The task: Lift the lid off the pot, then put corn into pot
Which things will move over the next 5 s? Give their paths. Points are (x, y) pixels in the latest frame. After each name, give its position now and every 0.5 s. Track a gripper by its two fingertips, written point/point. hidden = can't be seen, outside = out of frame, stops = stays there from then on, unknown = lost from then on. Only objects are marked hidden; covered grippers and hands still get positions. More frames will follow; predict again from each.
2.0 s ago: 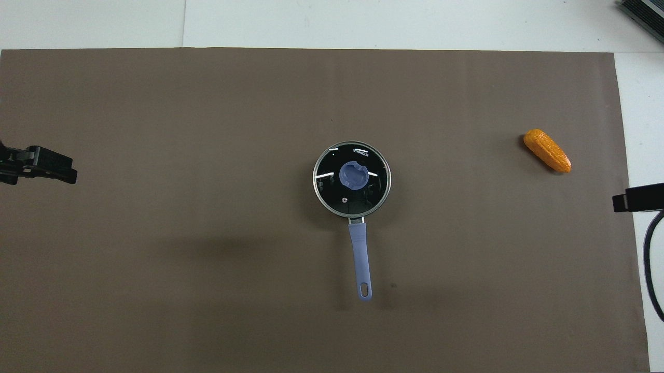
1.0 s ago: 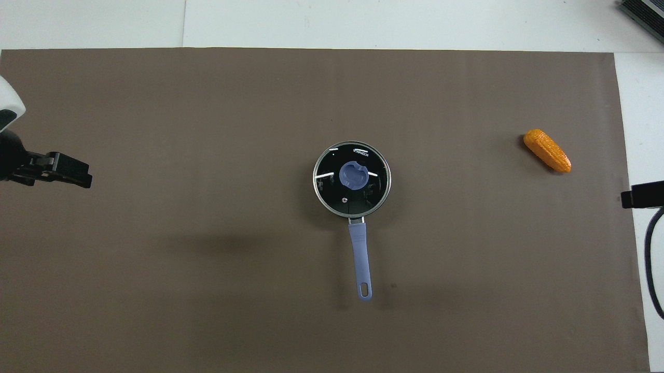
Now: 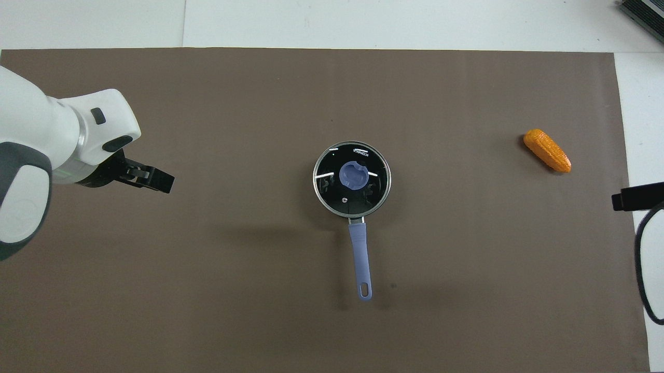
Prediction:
glass lid with blue knob: (352, 179) (352, 179) (352, 179) (352, 179) (352, 179) (352, 179) hidden hidden (295, 151) (244, 146) (210, 147)
orange corn cob: (547, 150) (547, 150) (547, 150) (547, 150) (547, 150) (547, 150) (547, 148) (550, 144) (549, 137) (495, 140) (450, 149)
robot's left gripper: (176, 184)/(128, 171) (236, 185)/(190, 173) (298, 183)/(255, 178) (346, 172)/(303, 173) (371, 170)/(330, 173) (370, 171)/(330, 173) (365, 174)/(339, 175) (358, 162)/(332, 163) (310, 139)/(282, 140) (253, 137)/(227, 137) (205, 141)/(181, 137)
robot's right gripper: outside/(615, 200) (612, 157)/(563, 171) (583, 117)/(552, 145) (566, 128)/(546, 158) (553, 128)/(534, 157) (549, 133)/(534, 155) (544, 140)/(535, 149) (558, 133)/(547, 140) (553, 127)/(538, 133) (490, 136)/(473, 139) (426, 152)/(409, 153)

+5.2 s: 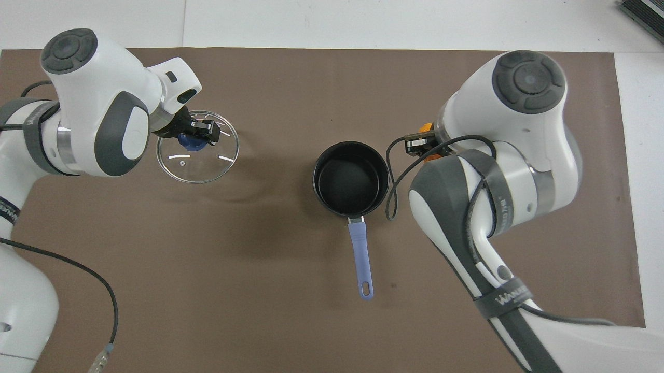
glass lid with blue knob: (197, 147) (146, 169) (137, 181) (133, 203) stops
orange corn cob: (434, 152) (361, 180) stops
robot's left gripper: (188, 147)/(166, 142) (149, 174)/(130, 165) (134, 201)/(117, 191) (132, 195)/(103, 179) (126, 163)/(91, 154) (125, 149)/(80, 150) (87, 156)/(36, 160) (65, 181)/(8, 184) (65, 193)/(9, 192) (61, 191)/(3, 189) (65, 188)/(8, 186)
robot's right gripper: (399, 155)/(382, 156) (361, 162)/(346, 163) (361, 169)/(347, 171) (355, 174)/(341, 175) (363, 175)/(336, 178) (394, 154)/(355, 157) (476, 149)/(432, 149) (559, 168)/(512, 167) (627, 173)/(577, 173) outside/(648, 178) outside/(652, 183)

